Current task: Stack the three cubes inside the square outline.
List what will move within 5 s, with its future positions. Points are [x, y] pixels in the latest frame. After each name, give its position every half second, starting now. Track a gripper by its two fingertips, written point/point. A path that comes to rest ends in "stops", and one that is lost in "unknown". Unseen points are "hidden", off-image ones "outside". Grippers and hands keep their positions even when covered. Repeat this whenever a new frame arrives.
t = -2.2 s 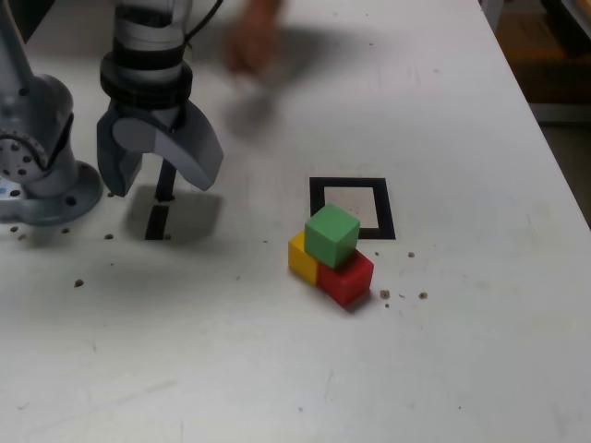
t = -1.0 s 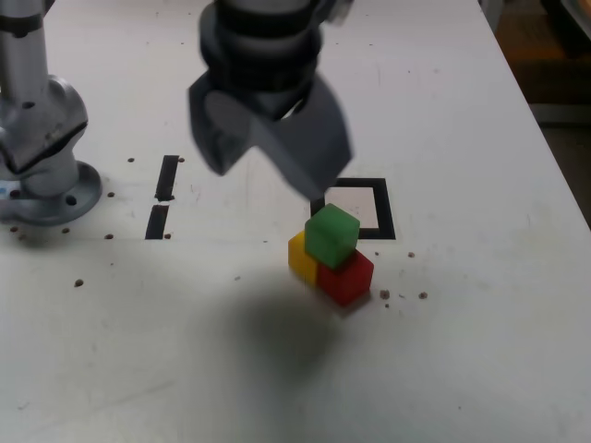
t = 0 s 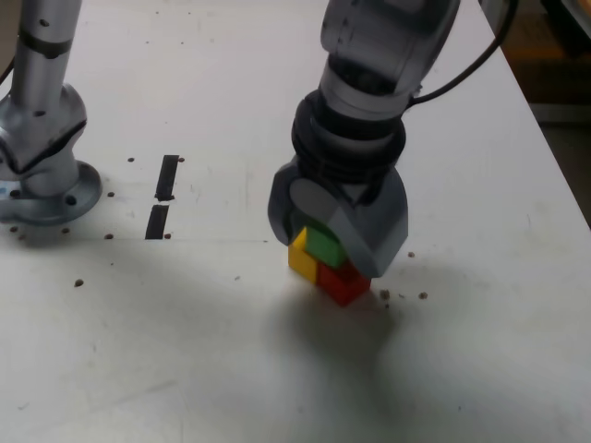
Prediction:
green cube: [331, 235] [379, 238] [433, 238] [455, 280] [442, 305] stops
gripper: [362, 272]/[307, 235] [344, 262]/[327, 251] [432, 258]/[418, 251] [468, 309]/[435, 290] [499, 348]/[419, 297] [443, 226]/[341, 207] [379, 270]/[300, 286] [384, 272]/[335, 308] [358, 290]/[344, 302] [345, 283]/[341, 286] [372, 235]/[370, 236]

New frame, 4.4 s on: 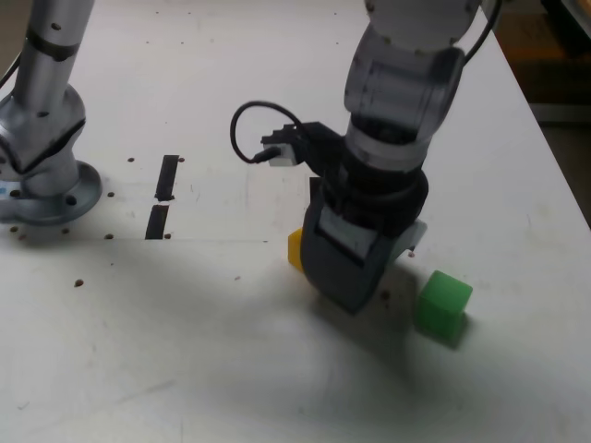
red cube: hidden hidden hidden [346, 275] [351, 278] [360, 257] [373, 220] [386, 184] [351, 145] [354, 182] [358, 190]
gripper: [348, 286]/[343, 290] [371, 242]/[368, 244] [403, 204]/[361, 232] [383, 250]/[320, 290] [389, 257]/[329, 300] [359, 275]/[325, 300] [349, 287]/[337, 296] [369, 242]/[361, 247] [332, 146]/[324, 148] [348, 196]/[340, 196] [358, 198]/[345, 199]

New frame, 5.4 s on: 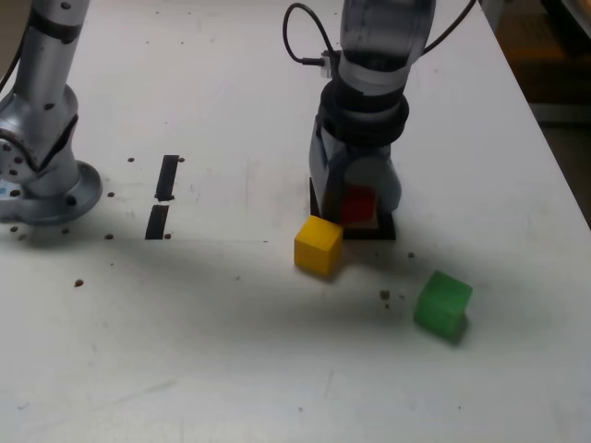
yellow cube: [319, 246] [319, 246] [319, 246] [314, 247] [307, 248] [306, 210] [343, 132] [353, 151] [349, 169] [350, 173] [351, 176]
gripper: [378, 207]/[338, 208] [399, 188]/[324, 192] [362, 196]/[276, 172] [353, 257]/[281, 229] [315, 253]/[293, 246] [296, 215]/[283, 210] [343, 140]/[329, 138] [351, 155]/[337, 154] [342, 174]/[329, 174] [348, 177]/[328, 177] [368, 182]/[326, 182]

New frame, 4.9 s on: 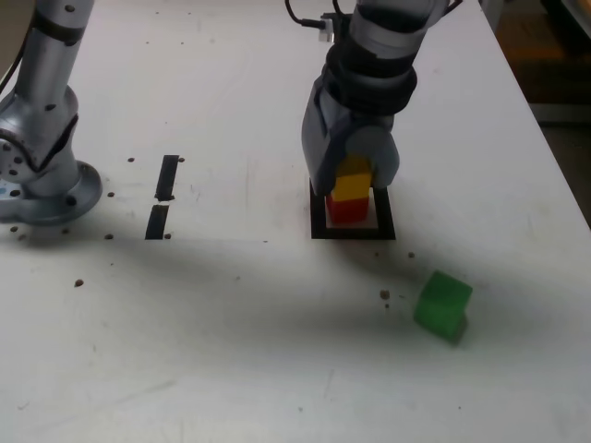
green cube: [442, 305] [442, 305] [442, 305] [442, 305] [442, 305] [442, 305] [442, 305] [441, 249] [431, 195] [391, 150] [350, 105]
gripper: [360, 181]/[328, 181] [396, 177]/[322, 178] [398, 135]/[313, 137] [549, 246]/[439, 216] [498, 308]/[414, 263] [450, 312]/[418, 293] [435, 299]/[418, 290] [434, 299]/[418, 290] [440, 164]/[430, 161] [317, 68]/[308, 68] [339, 107]/[330, 107]

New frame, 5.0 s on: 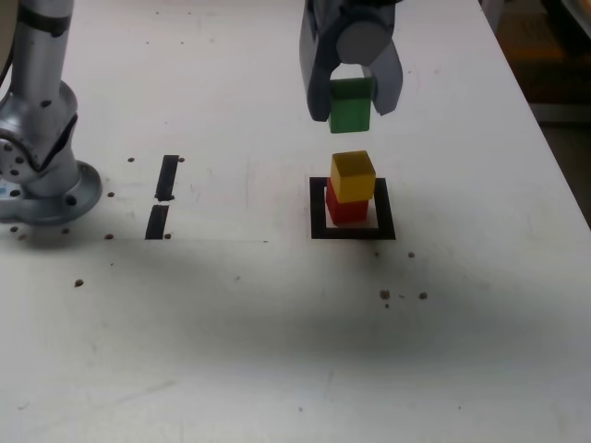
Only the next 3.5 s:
green cube: [350, 105] [349, 131] [350, 147] [351, 152] stops
gripper: [339, 107]/[330, 107] [333, 140]/[324, 139] [346, 149]/[329, 147] [406, 165]/[327, 153] [396, 89]/[301, 85] [254, 83]/[159, 77] [187, 160]/[100, 152] [175, 186]/[91, 172]

